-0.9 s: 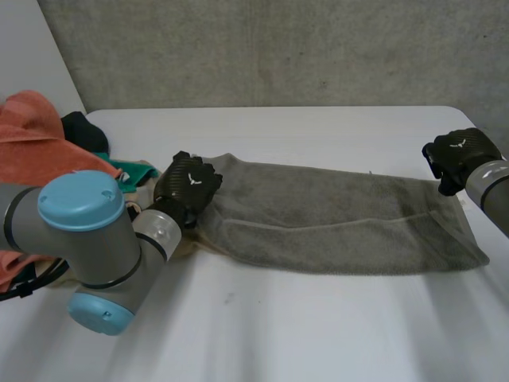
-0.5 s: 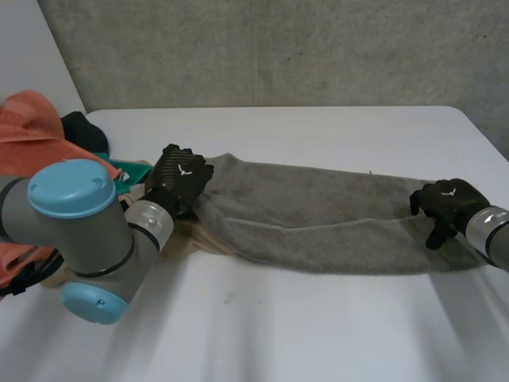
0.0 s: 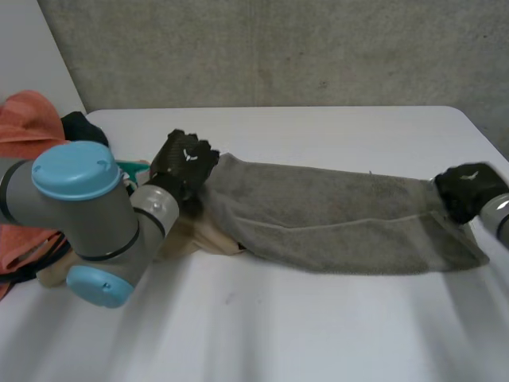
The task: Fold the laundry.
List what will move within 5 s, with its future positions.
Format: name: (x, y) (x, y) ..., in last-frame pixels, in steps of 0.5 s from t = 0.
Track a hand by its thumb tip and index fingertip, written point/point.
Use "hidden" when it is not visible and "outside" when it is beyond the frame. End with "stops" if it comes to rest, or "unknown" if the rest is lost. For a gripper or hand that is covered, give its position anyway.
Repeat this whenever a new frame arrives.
grey towel: (333, 217) (355, 221) (353, 222) (351, 222) (351, 222) (351, 222) (351, 222) (352, 219) (329, 216) (310, 218) (310, 212)
beige garment: (134, 228) (134, 228) (125, 212) (116, 196) (108, 200) (102, 199) stops
left robot hand: (199, 203)/(216, 159) (301, 213)/(342, 152) (224, 168)/(243, 123) (147, 122)/(145, 93) (84, 136)/(81, 90) (131, 173)/(156, 103) (268, 235)/(296, 191) (288, 210)/(304, 186) (224, 155)/(240, 123) (190, 146)/(206, 110) (179, 143)/(193, 106)
right robot hand: (459, 220)/(441, 195) (485, 209)/(476, 191) (473, 213)/(463, 193) (461, 217)/(449, 195) (453, 216)/(442, 195) (460, 223)/(443, 175) (458, 238)/(433, 174) (450, 238)/(421, 177) (425, 232)/(405, 199) (407, 236)/(390, 210) (403, 246)/(384, 211)

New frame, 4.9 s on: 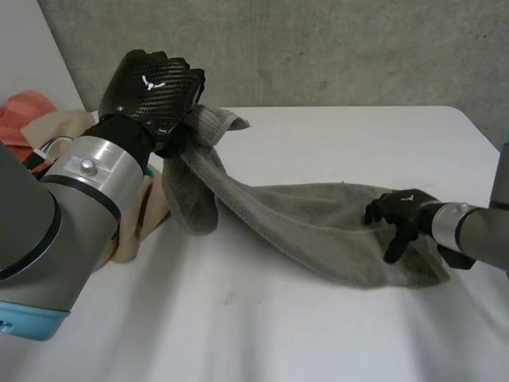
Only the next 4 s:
grey towel: (308, 216) (319, 193) (318, 156) (319, 124) (313, 141) (304, 170) (310, 208) (327, 227) (326, 209)
left robot hand: (183, 142)/(199, 103) (162, 150)/(170, 117) (162, 94)/(165, 65) (171, 115)/(171, 87) (181, 160)/(187, 137) (192, 207)/(205, 188) (191, 251)/(208, 233) (188, 234)/(205, 205) (201, 172)/(217, 131)
right robot hand: (389, 259)/(367, 222) (461, 193)/(448, 169) (483, 101)/(474, 76) (466, 105)/(458, 80) (462, 146)/(454, 124) (463, 190)/(455, 172) (479, 225)/(469, 210) (487, 216)/(473, 187) (465, 181)/(449, 131)

